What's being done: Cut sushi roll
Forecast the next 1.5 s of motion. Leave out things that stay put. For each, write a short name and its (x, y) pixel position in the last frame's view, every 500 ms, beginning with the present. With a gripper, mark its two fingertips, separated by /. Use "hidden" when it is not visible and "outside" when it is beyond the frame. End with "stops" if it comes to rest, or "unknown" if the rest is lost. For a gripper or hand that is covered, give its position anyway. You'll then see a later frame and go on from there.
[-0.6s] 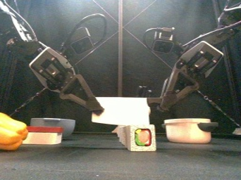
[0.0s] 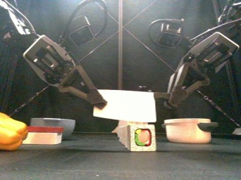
white cleaver with black handle: (128, 105) (133, 110) (135, 121) (136, 130)
left gripper: (104, 106)/(103, 106) (108, 113)/(107, 112) (110, 126)/(109, 124) (110, 134)/(109, 132)
right gripper: (171, 104)/(166, 104) (175, 107)/(170, 107) (178, 118)/(173, 117) (180, 127)/(175, 126)

